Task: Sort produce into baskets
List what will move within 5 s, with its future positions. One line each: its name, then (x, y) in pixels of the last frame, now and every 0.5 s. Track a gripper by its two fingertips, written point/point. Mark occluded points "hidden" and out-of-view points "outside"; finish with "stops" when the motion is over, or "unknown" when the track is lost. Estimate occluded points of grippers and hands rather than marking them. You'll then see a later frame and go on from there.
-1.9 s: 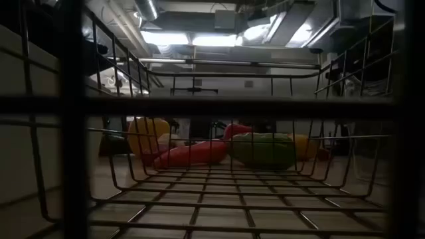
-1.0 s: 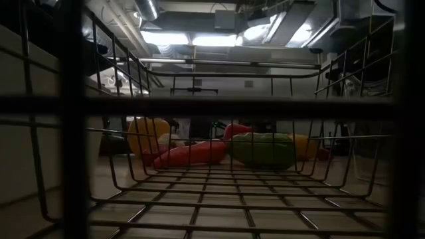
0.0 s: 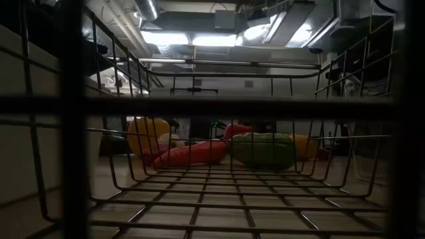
robot's left gripper: (116, 62)/(106, 51) (116, 62)/(106, 51) (116, 62)/(106, 50) (116, 62)/(106, 49) (117, 65)/(112, 50) (117, 69)/(113, 46) (117, 72)/(114, 46) (117, 74)/(115, 43) (121, 56)/(118, 23) (146, 46)/(152, 21) (150, 74)/(161, 60)

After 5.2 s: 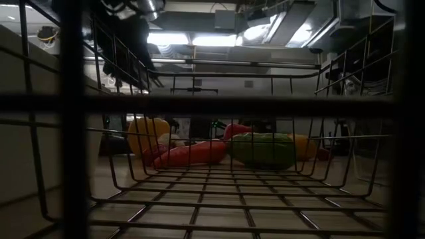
yellow bell pepper: (148, 137) (148, 137) (148, 137) (150, 137) (157, 138) (161, 138) (160, 138) (160, 138) (182, 110) (209, 61) (221, 25)
robot's left gripper: (145, 90)/(156, 80) (144, 114)/(154, 110) (144, 118)/(154, 115) (144, 121)/(154, 118) (146, 135)/(155, 137) (154, 133)/(164, 133) (155, 135)/(165, 137) (157, 137)/(165, 138) (178, 109)/(188, 105) (207, 65)/(219, 47) (211, 33)/outside

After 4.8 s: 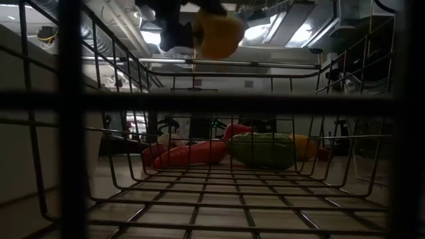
yellow bell pepper: (218, 35) (226, 10) (232, 63) (230, 70) (232, 84) (232, 138) (210, 138) stops
robot's left gripper: (214, 45)/(225, 14) (224, 30)/outside (226, 83)/(240, 43) (227, 86)/(235, 54) (228, 89)/(240, 51) (229, 88)/(237, 53) (232, 58)/(245, 24) (227, 54)/(242, 29) (223, 63)/(238, 43) stops
robot's right gripper: (330, 78)/(326, 80) (330, 78)/(326, 80) (330, 78)/(326, 80) (330, 78)/(326, 80) (330, 78)/(326, 80) (330, 78)/(326, 80) (330, 78)/(326, 80) (333, 70)/(327, 75) (332, 54)/(327, 62) (328, 45)/(322, 65) (314, 49)/(312, 67)

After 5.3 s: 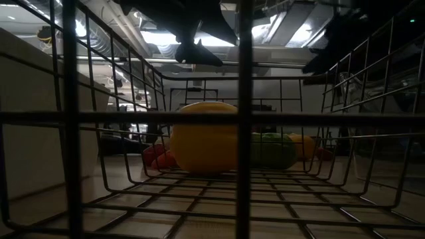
orange-yellow lemon: (299, 147) (299, 147) (299, 147) (297, 146) (290, 137) (280, 122) (295, 75) (357, 51) (417, 58) (424, 146) (424, 148)
robot's left gripper: (222, 63)/(238, 44) (222, 63)/(238, 44) (220, 67)/(235, 49) (218, 70)/(233, 53) (217, 70)/(233, 53) stops
robot's right gripper: (301, 75)/(302, 86) (295, 123)/(297, 124) (299, 149)/(300, 146) (301, 156)/(301, 152) (297, 153)/(297, 151) (286, 128)/(287, 128) (306, 77)/(301, 86) (415, 30)/(381, 55) outside outside outside

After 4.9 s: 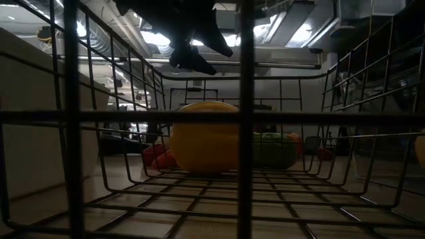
robot's left gripper: (215, 72)/(231, 56) (215, 72)/(231, 56) (215, 72)/(231, 56) (215, 70)/(230, 52) (202, 63)/(215, 45) (161, 88)/(173, 84) (137, 107)/(148, 109) (121, 129)/(130, 133) (115, 143)/(123, 148) (110, 148)/(119, 152) (124, 148)/(131, 147)
robot's right gripper: outside outside outside outside outside outside/(392, 49) (369, 32)/(330, 40) (321, 53)/(299, 55) (297, 57)/(283, 57) (292, 54)/(277, 54) (308, 61)/(290, 60)

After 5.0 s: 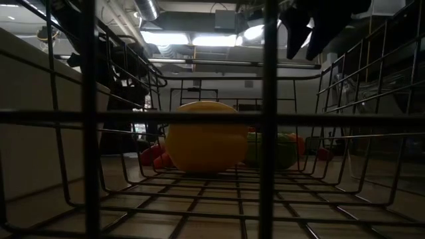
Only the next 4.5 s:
yellow bell pepper: (207, 137) (207, 137) (207, 137) (207, 137) (206, 137) (203, 137) (197, 137) stops
dark purple eggplant: (122, 144) (133, 119) (173, 57) (185, 11) (193, 18) (202, 36) (209, 48) (216, 85) (224, 129) (232, 173)
black wire basket: (230, 141) (230, 141) (230, 141) (230, 141) (230, 141) (227, 141) (222, 142) stops
robot's left gripper: (124, 148)/(131, 147) (152, 124)/(159, 119) (190, 62)/(194, 46) (203, 14)/outside (223, 28)/outside (225, 57)/(223, 26) (227, 63)/(225, 34) (227, 66)/(226, 28) stops
robot's right gripper: (308, 61)/(290, 60) (308, 61)/(290, 60) (309, 61)/(291, 60) (309, 61)/(291, 60) (309, 61)/(291, 60) (309, 61)/(291, 60) (309, 61)/(291, 60) (309, 61)/(291, 60) (300, 69)/(287, 67) (275, 72)/(270, 71)

